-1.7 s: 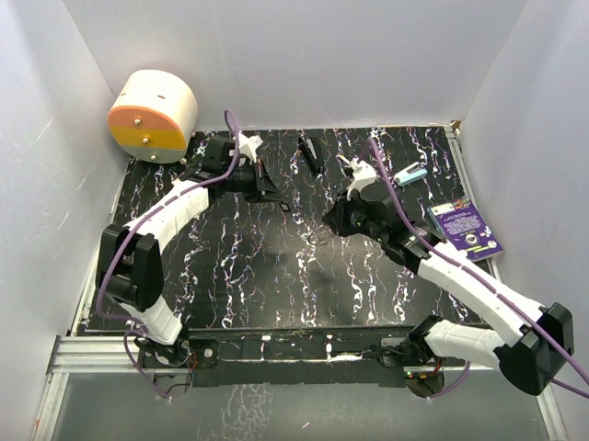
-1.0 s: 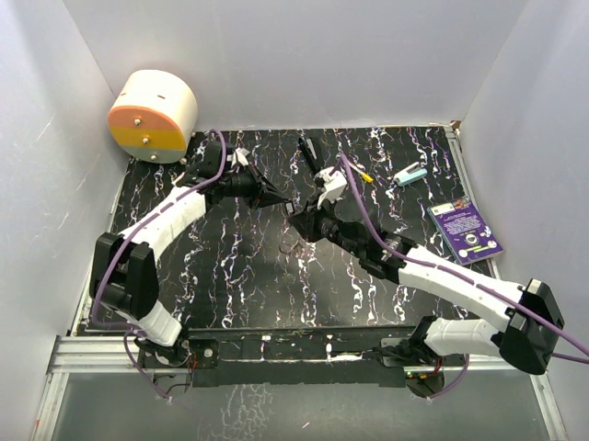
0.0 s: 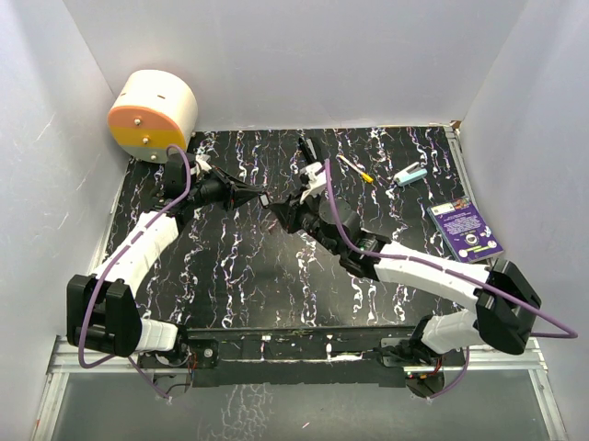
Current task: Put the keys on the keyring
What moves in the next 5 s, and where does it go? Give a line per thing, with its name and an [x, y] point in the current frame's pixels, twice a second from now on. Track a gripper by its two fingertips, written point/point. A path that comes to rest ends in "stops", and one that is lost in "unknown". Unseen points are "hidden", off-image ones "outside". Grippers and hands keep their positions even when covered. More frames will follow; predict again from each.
wire keyring with keys: [271, 221] [267, 218] [263, 214] [260, 210] [260, 208] [259, 208] [259, 208] [261, 207] stops
robot's right gripper: [270, 203]/[272, 202] [264, 203]/[265, 202] [261, 196]/[263, 195] [259, 195]/[261, 194] [261, 192]/[263, 191] stops

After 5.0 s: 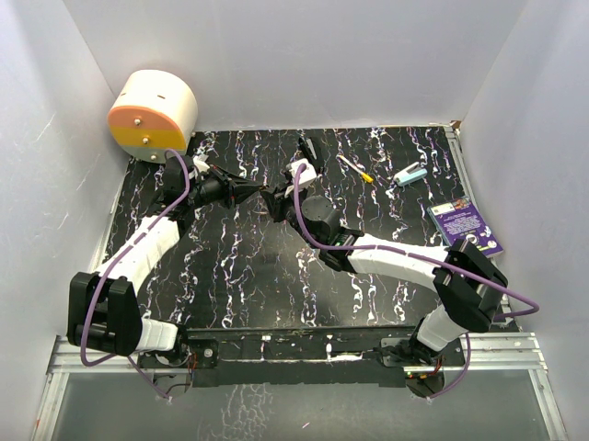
key with black tag: [265, 189] [266, 192] [269, 192] [270, 191] [271, 191] [273, 188] [276, 179] [277, 183] stops
wire keyring with keys: [264, 205] [264, 207] [267, 208] [269, 208] [272, 207] [278, 209] [297, 223] [290, 224] [279, 220] [277, 214] [276, 207]
robot's left gripper: [263, 184]/[263, 183] [265, 187]/[265, 186] [268, 189]/[268, 188] [268, 188]/[268, 187] [268, 187]/[268, 186] [273, 187]/[273, 186] [271, 177]/[271, 176] [271, 176]/[271, 175] [270, 181]/[271, 180] stops
robot's right gripper: [262, 190]/[264, 190] [261, 193]/[263, 192] [266, 194]/[268, 193] [267, 193]/[269, 193] [268, 192]/[270, 191] [272, 200]/[274, 199] [295, 201]/[297, 200] [299, 224]/[300, 223] [282, 206]/[284, 205] [272, 192]/[273, 191] [272, 189]/[274, 188]

